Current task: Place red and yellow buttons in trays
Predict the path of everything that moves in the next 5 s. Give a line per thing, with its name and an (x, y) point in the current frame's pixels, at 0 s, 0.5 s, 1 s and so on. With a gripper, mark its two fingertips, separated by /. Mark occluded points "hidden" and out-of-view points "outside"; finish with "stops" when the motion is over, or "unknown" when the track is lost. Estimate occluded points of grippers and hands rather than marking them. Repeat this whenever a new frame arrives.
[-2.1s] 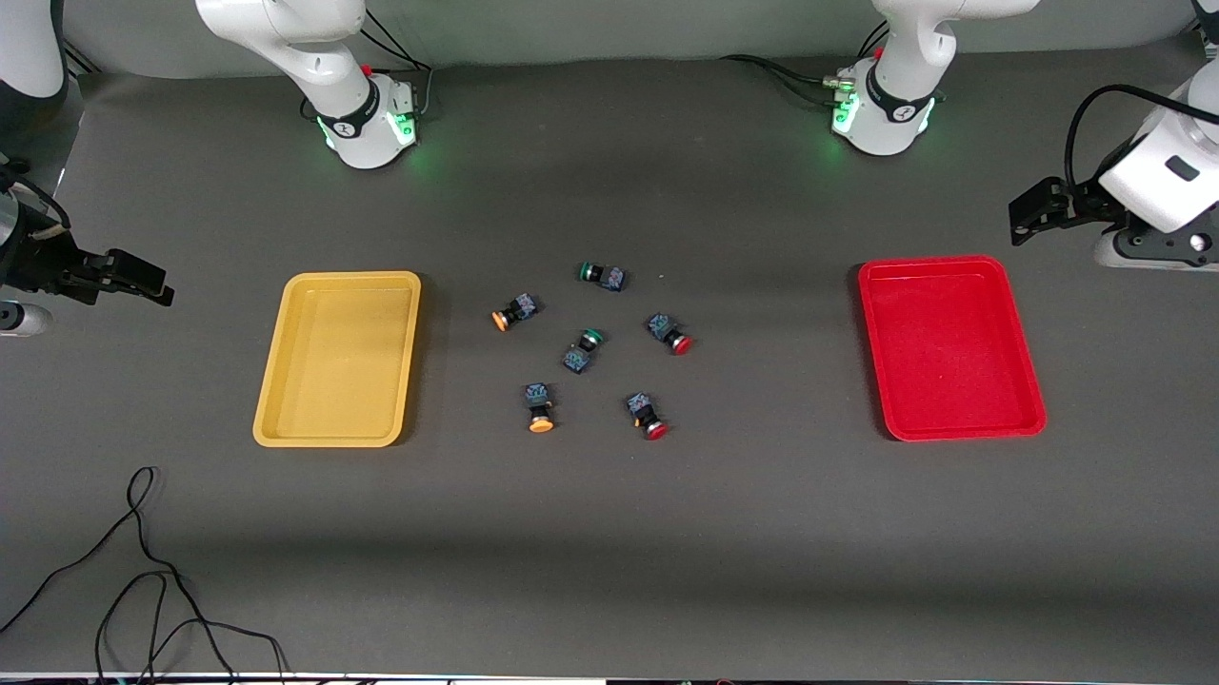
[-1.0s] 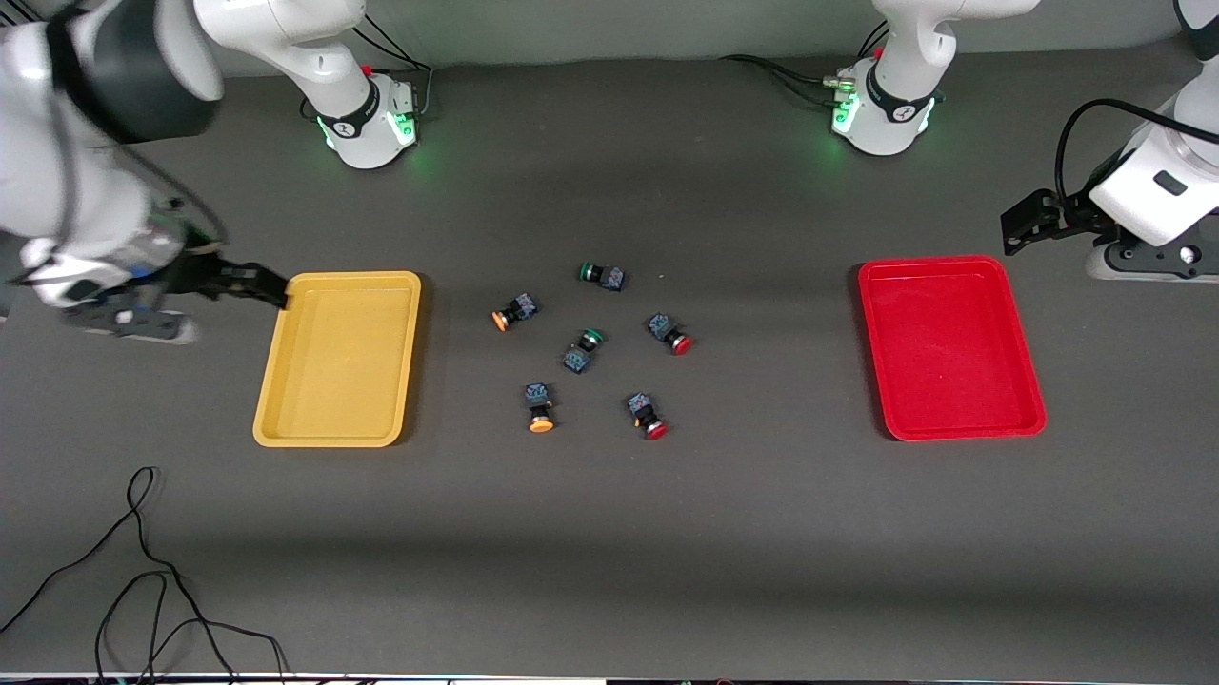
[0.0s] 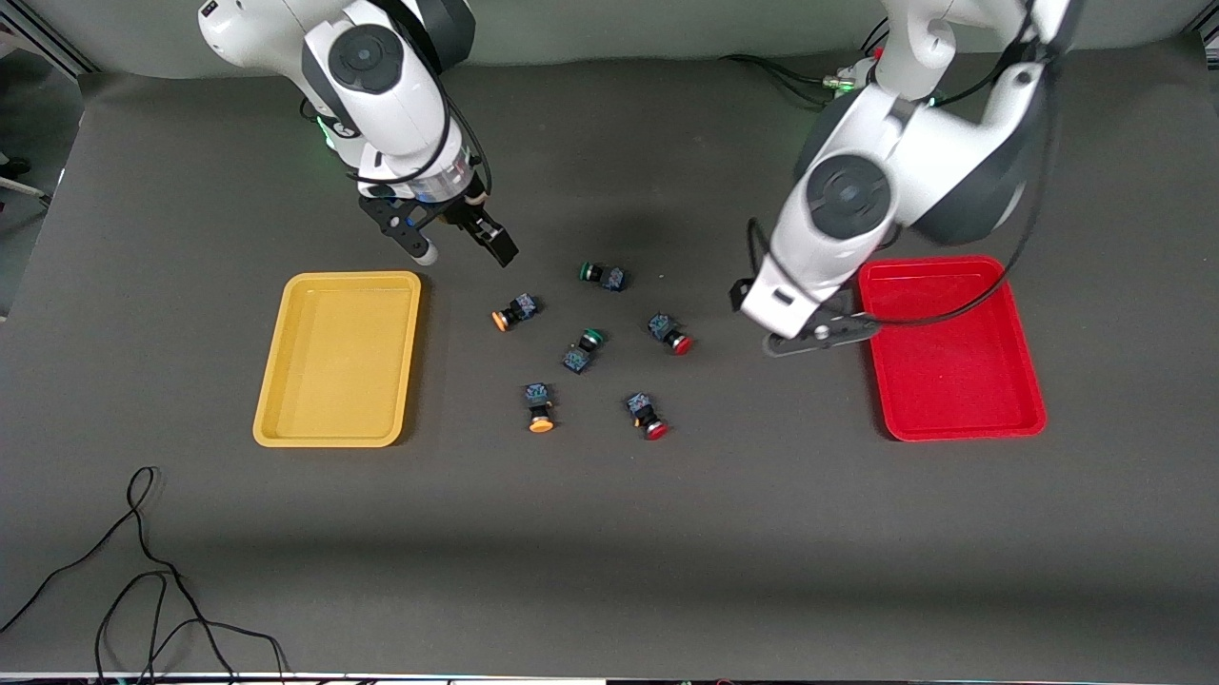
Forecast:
red push button: (668, 333) hidden hidden hidden hidden hidden hidden hidden (931, 322) stops
robot's left gripper: (752, 306)/(814, 292) (663, 322)/(710, 296) (644, 336)/(682, 310) (652, 334)/(670, 321) (687, 319)/(706, 306) (854, 285)/(879, 277) (926, 300)/(950, 296) (926, 306)/(950, 302) (911, 311)/(967, 302) (732, 368)/(783, 342) (650, 420)/(687, 384)
robot's right gripper: (467, 228)/(505, 262) (488, 240)/(522, 274) (502, 275)/(532, 307) (502, 292)/(528, 321) (511, 305)/(525, 320) (504, 303)/(514, 315) (475, 299)/(480, 305) (503, 313)/(524, 332) (512, 304)/(544, 335) (513, 310)/(539, 336) (521, 318)/(535, 332)

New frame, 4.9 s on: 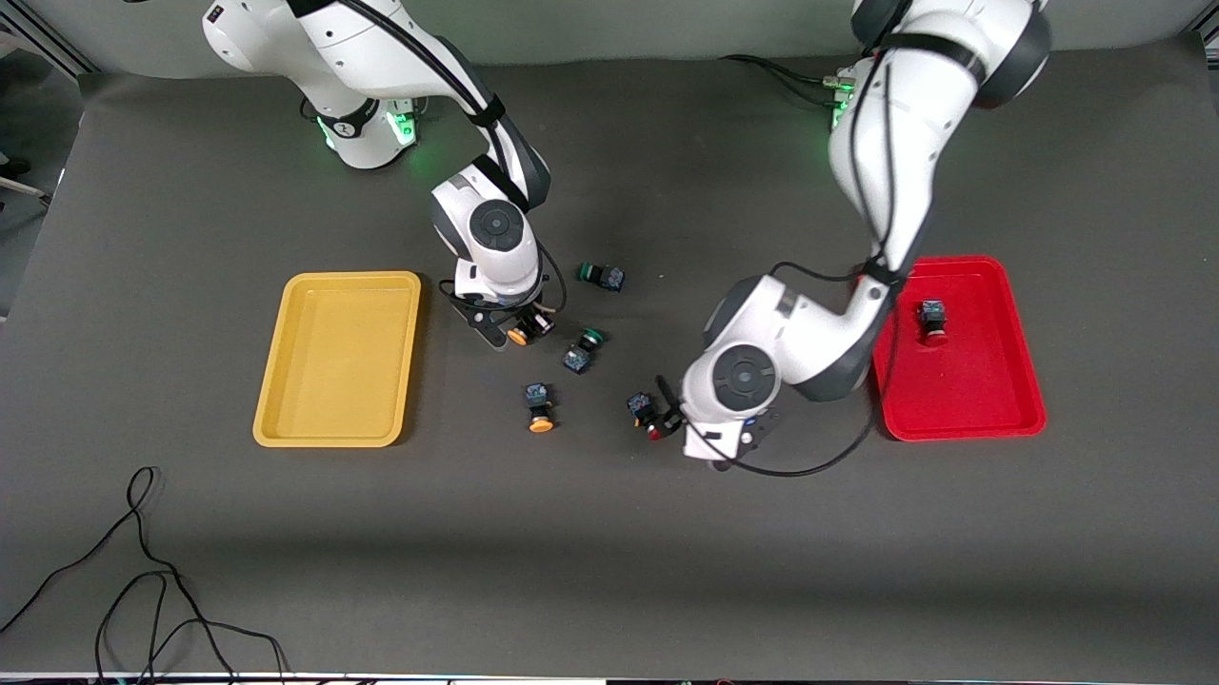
yellow push button: (528, 327) (481, 311) (392, 309) (302, 326) (316, 337) (330, 348) hidden hidden (335, 350) stops
red push button: (646, 415) hidden hidden hidden hidden (987, 367) stops
robot's left gripper: (667, 418)/(706, 384) (634, 419)/(670, 386) (634, 412)/(653, 396) (698, 393)/(718, 380) (888, 368)/(914, 362) (972, 359)/(996, 358) (975, 357)/(1013, 355) (986, 334)/(1053, 328) (1038, 285)/(1120, 279) (1041, 288)/(1125, 284) (1016, 287)/(1099, 287)
robot's right gripper: (520, 318)/(534, 332) (494, 299)/(510, 314) (385, 306)/(407, 318) (270, 328)/(292, 331) (297, 337)/(318, 339) (309, 347)/(332, 348) (269, 349)/(320, 355) (396, 356)/(452, 364) (488, 384)/(542, 385) (502, 407)/(551, 403) (520, 410)/(542, 409)

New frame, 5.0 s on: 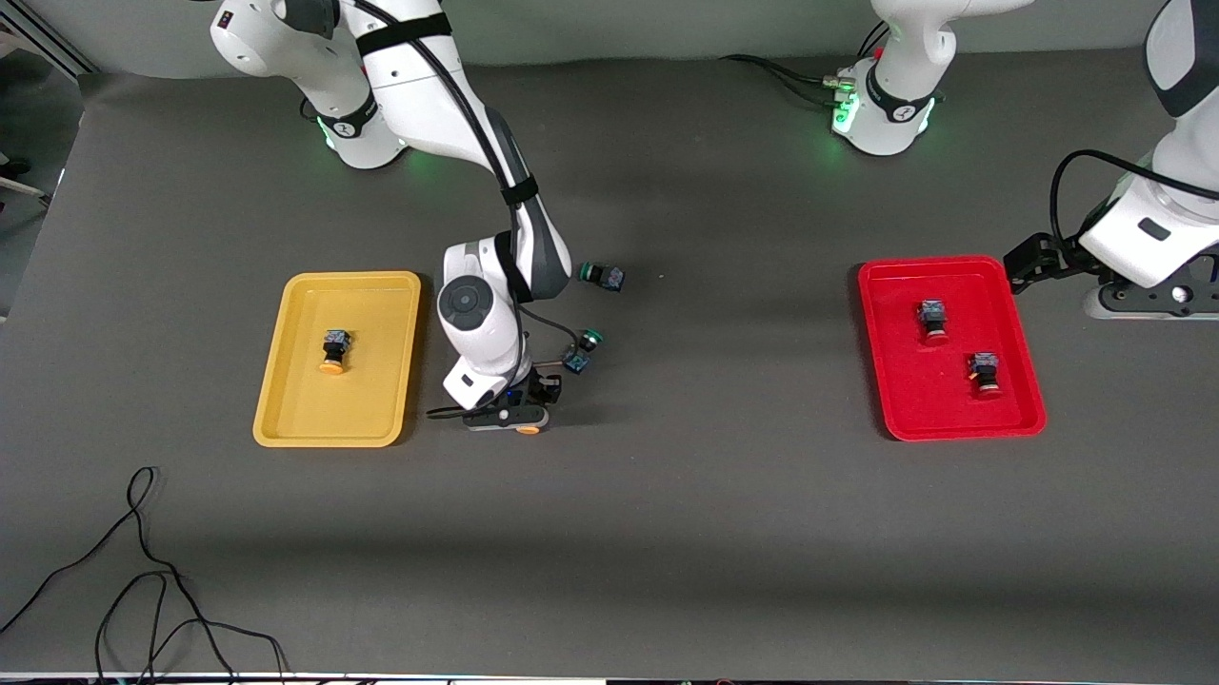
yellow push button: (531, 411) (458, 402) (363, 374) (366, 369) stops
robot's left gripper: (1017, 287)/(1099, 287) (1029, 288)/(1112, 286) (1036, 286)/(1120, 284) (1030, 285)/(1114, 284) (1020, 291)/(1104, 291) (1019, 301)/(1103, 301) (1012, 325)/(1093, 326) stops
robot's right gripper: (520, 410)/(541, 408) (453, 394)/(476, 394) (355, 376)/(377, 372) (352, 363)/(378, 359) (327, 363)/(376, 359) (278, 354)/(336, 355) (252, 333)/(317, 339) (222, 326)/(288, 333) (222, 326)/(288, 333) (214, 324)/(280, 331) (212, 323)/(279, 330)

